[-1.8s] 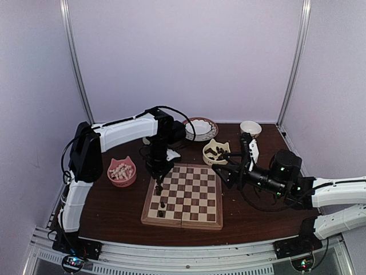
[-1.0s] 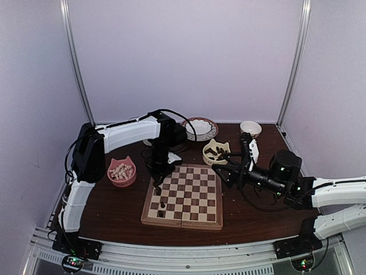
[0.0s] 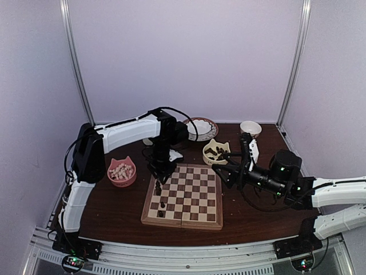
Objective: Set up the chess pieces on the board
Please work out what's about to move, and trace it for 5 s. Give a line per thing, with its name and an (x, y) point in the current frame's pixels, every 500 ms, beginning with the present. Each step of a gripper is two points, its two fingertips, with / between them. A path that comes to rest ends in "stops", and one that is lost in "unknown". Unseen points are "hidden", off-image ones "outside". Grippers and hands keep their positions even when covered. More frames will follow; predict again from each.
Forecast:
robot's left gripper: (157, 180)/(163, 185) (155, 185)/(160, 190) (156, 186)/(159, 188) (158, 183)/(161, 185) (157, 181)/(160, 184) (157, 182)/(160, 184) (156, 179)/(161, 185) (156, 174)/(165, 182) (149, 144)/(163, 153) (142, 152)/(156, 158) (135, 142)/(150, 146)
robot's right gripper: (212, 166)/(223, 156) (212, 167)/(223, 156) (212, 166)/(223, 156) (212, 167)/(223, 156) (212, 167)/(223, 156) (212, 167)/(223, 156) (212, 167)/(223, 156) (212, 167)/(223, 156) (210, 156)/(222, 150) (222, 143)/(231, 142) (221, 145)/(226, 145)

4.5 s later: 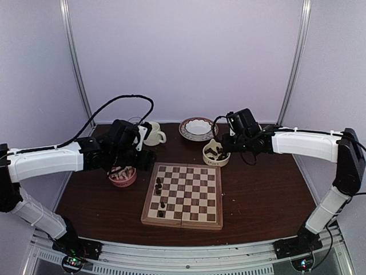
robot's left gripper: (142, 152)/(156, 158) (135, 142)/(150, 146) (135, 141)/(150, 145) (135, 141)/(149, 145) (135, 141)/(149, 145) (135, 142)/(150, 146) (136, 142)/(151, 147) stops
robot's right gripper: (222, 143)/(231, 142) (221, 145)/(226, 145) (224, 146)/(228, 146) (225, 149)/(229, 149) (225, 150)/(228, 150) (224, 149)/(227, 149) (225, 147)/(228, 147) (223, 143)/(227, 143) (223, 147)/(227, 147) stops

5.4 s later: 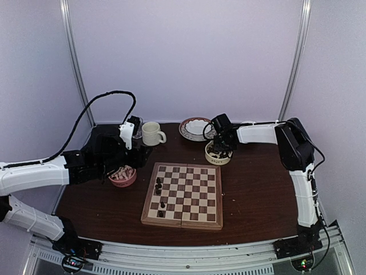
dark chess pawn: (218, 154) (218, 154) (218, 154) (217, 153) hidden hidden hidden hidden (165, 194) hidden hidden
robot's left gripper: (137, 143)/(152, 149) (137, 143)/(152, 149) (138, 143)/(152, 148) (138, 143)/(152, 148) (138, 143)/(153, 149) (136, 148)/(150, 154) (123, 152)/(139, 156) (125, 152)/(140, 156) stops
robot's right gripper: (222, 145)/(226, 145) (220, 144)/(224, 144) (218, 145)/(223, 145) (218, 144)/(220, 144) (221, 139)/(223, 139) (204, 141)/(206, 141) (180, 172)/(181, 171) (169, 191)/(170, 189) (163, 196)/(164, 194) stops

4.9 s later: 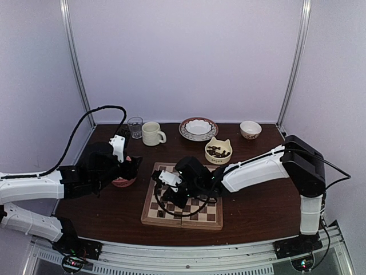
robot's right gripper: (163, 198)/(164, 196) (163, 199)/(164, 196) (164, 196)/(165, 193) (164, 192)/(165, 190) (163, 194)/(167, 188) (168, 188)/(172, 181) (205, 146)/(211, 143) (216, 146)/(220, 145) (223, 148)/(228, 148) (223, 150)/(229, 151) (222, 151)/(227, 151)

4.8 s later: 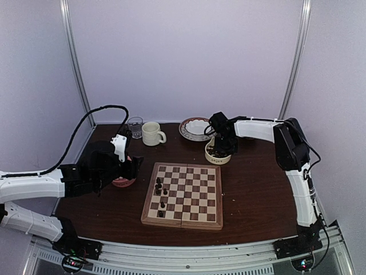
dark brown chess bishop: (220, 154) (220, 154) (220, 152) (220, 148) (206, 169) (198, 188) (196, 189) (198, 186) (198, 186) (199, 186) (201, 186)
robot's right gripper: (223, 151)/(228, 152) (222, 150)/(225, 150) (223, 143)/(225, 143) (221, 138)/(222, 139) (204, 152)/(205, 152) (190, 179)/(192, 177) (189, 184)/(196, 178) (197, 184)/(206, 177) (197, 186)/(206, 177) (201, 192)/(207, 184) (202, 192)/(209, 184)

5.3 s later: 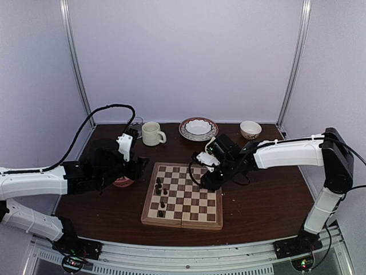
dark brown chess bishop: (203, 186) (202, 183) (202, 184) (202, 184) (202, 184) (202, 177) (191, 174) (185, 176) (184, 178) (185, 180) (185, 181)
robot's left gripper: (135, 154)/(149, 160) (135, 154)/(149, 160) (137, 155)/(151, 162) (137, 155)/(150, 161) (136, 155)/(150, 161) (141, 155)/(154, 162) (165, 166)/(173, 174) (178, 173)/(183, 181) (182, 177)/(184, 181) stops
robot's right gripper: (202, 185)/(210, 177) (206, 179)/(215, 172) (199, 188)/(207, 180) (201, 188)/(207, 183) (205, 188)/(208, 185) (203, 181)/(205, 179) (195, 184)/(196, 181) (191, 185)/(192, 182) (190, 186)/(191, 183) stops

